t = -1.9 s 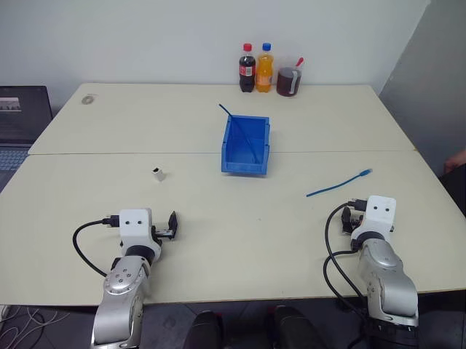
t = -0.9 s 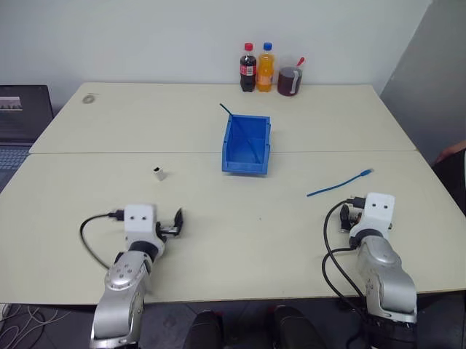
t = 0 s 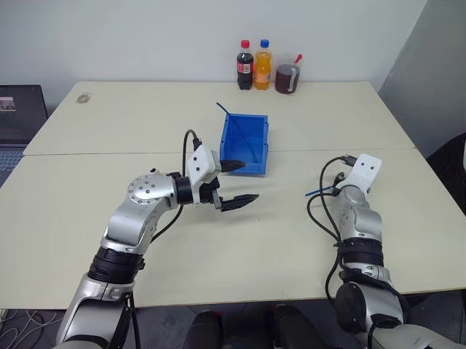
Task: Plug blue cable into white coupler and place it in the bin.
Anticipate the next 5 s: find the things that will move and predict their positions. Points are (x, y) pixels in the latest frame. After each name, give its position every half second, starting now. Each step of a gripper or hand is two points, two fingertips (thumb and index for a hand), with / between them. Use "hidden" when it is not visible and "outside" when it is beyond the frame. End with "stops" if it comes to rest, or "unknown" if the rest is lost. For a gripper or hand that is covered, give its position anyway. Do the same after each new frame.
blue ethernet cable: (340, 184) hidden (295, 212) (237, 226) (222, 230) (221, 234) (217, 237) (218, 234) (216, 232) (214, 234) (213, 234)
small white coupler: (156, 174) (156, 174) (147, 179) (156, 174) (159, 173) (155, 174) (147, 177) (153, 175) (152, 175) stops
left gripper: (246, 164)/(259, 195) (243, 158)/(257, 189) (189, 198)/(212, 224) (167, 252)/(202, 265) (165, 261)/(202, 272) (164, 213)/(187, 237) (160, 226)/(177, 257) (145, 271)/(177, 292) (150, 266)/(183, 285) (147, 242)/(180, 263) (157, 255)/(188, 277)
right gripper: (338, 175)/(365, 188) (343, 181)/(352, 185) (295, 206)/(296, 203) (226, 227)/(226, 224) (218, 238)/(218, 221) (252, 236)/(254, 207) (240, 244)/(245, 211) (218, 244)/(223, 212) (217, 236)/(223, 207) (219, 221)/(226, 191) (222, 234)/(228, 204)

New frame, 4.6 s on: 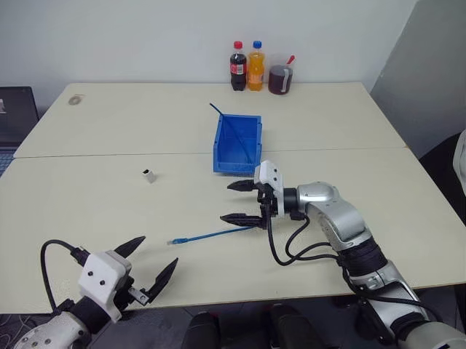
blue ethernet cable: (213, 234) (213, 234) (214, 230) (216, 229) (220, 228) (220, 228) (220, 227) (220, 225) (272, 195) (282, 193) (287, 198)
left gripper: (146, 236)/(178, 257) (160, 260)/(191, 282) (157, 270)/(190, 291) (148, 250)/(181, 269) (158, 229)/(177, 255) (176, 222)/(178, 253) (176, 227)/(177, 247) (175, 233)/(176, 240) (226, 233)/(229, 238) (239, 237)/(241, 240) (242, 244)/(245, 249)
right gripper: (220, 217)/(226, 187) (222, 238)/(229, 209) (222, 235)/(228, 206) (220, 222)/(226, 190) (244, 221)/(252, 191) (265, 231)/(276, 203) (264, 227)/(276, 199) (262, 225)/(275, 196) (256, 240)/(265, 217) (250, 245)/(252, 229) (244, 240)/(245, 232)

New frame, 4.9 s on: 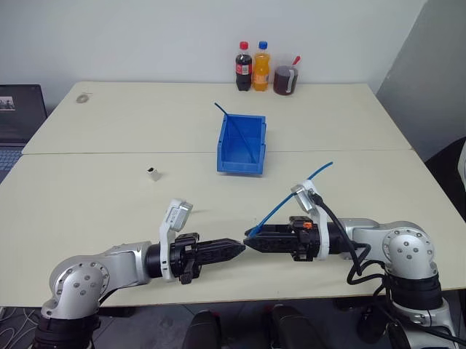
blue ethernet cable: (287, 198) (289, 196) (296, 186) (299, 178) (303, 176) (310, 174) (312, 178) (320, 173) (293, 156) (287, 165) (280, 174)
small white coupler: (154, 174) (154, 174) (154, 174) hidden hidden hidden hidden hidden (247, 229) stops
left gripper: (243, 244)/(245, 248) (239, 244)/(242, 252) (215, 228)/(225, 238) (157, 191)/(185, 186) (142, 180)/(174, 173) (148, 180)/(174, 173) (152, 179)/(164, 174) (157, 180)/(170, 180) (245, 226)/(250, 238) stops
right gripper: (243, 241)/(245, 233) (246, 234)/(247, 228) (253, 216)/(254, 213) (256, 207)/(257, 203) (260, 203)/(261, 200) (265, 202)/(266, 199) (267, 205)/(268, 202) (273, 200)/(274, 196) (250, 200)/(251, 193) (248, 209)/(249, 202) (246, 218)/(247, 211)
human hand: outside outside outside (450, 159)/(443, 164) (465, 180)/(461, 175) outside outside outside outside outside outside

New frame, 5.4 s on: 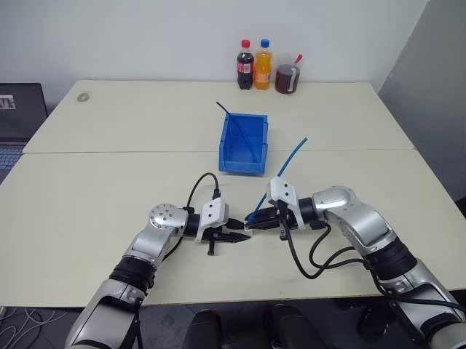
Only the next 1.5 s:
left gripper: (247, 226)/(251, 237) (247, 226)/(252, 237) (248, 226)/(252, 237) (239, 214)/(245, 232)

